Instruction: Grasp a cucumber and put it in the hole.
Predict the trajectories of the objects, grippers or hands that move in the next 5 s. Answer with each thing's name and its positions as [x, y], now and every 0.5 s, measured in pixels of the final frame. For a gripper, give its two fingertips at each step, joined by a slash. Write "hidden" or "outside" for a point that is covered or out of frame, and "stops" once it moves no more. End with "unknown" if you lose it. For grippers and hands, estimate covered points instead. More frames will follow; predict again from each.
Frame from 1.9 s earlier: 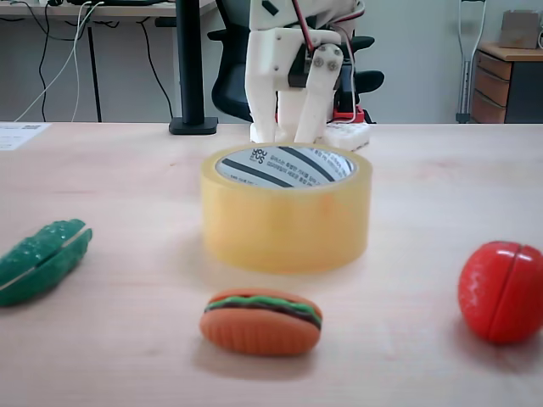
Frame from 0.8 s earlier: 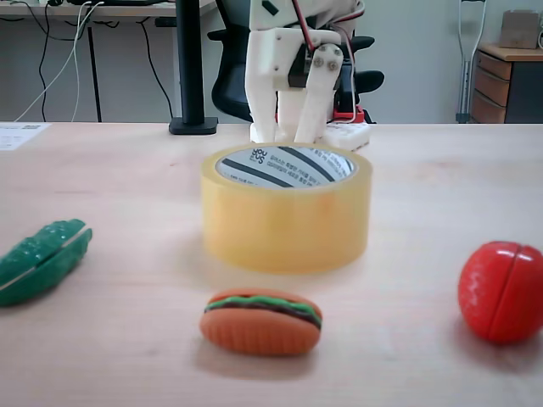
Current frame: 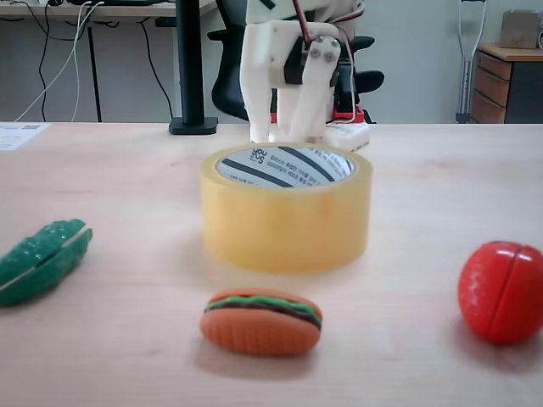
green toy cucumber: [39, 263] [39, 263] [39, 263] [39, 263] [39, 263] [39, 263] [39, 263] [41, 262] [48, 257] [55, 222] [53, 109]
white robot gripper: [264, 160]/[283, 160] [238, 114]/[252, 113] outside [39, 115]/[162, 133] [13, 196]/[156, 213] [0, 235]/[126, 259] [0, 253]/[94, 280] [22, 257]/[85, 282] [42, 254]/[89, 278] [54, 220]/[97, 243] [59, 111]/[100, 138]

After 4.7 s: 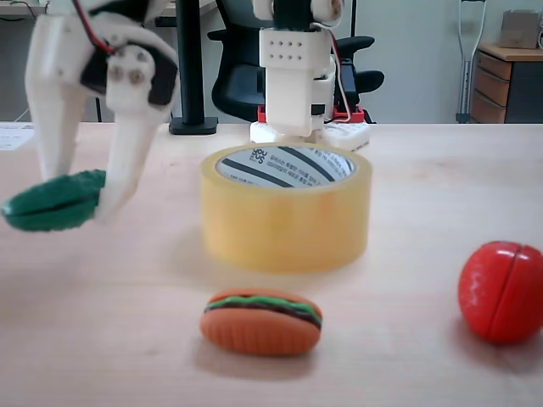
green toy cucumber: [57, 200] [51, 47] hidden hidden [296, 211] hidden hidden hidden hidden hidden hidden
white robot gripper: [57, 198]/[100, 220] [61, 53]/[99, 83] outside outside outside outside outside [288, 48]/[309, 49] [287, 75]/[309, 76] [289, 131]/[310, 132] [289, 158]/[310, 158]

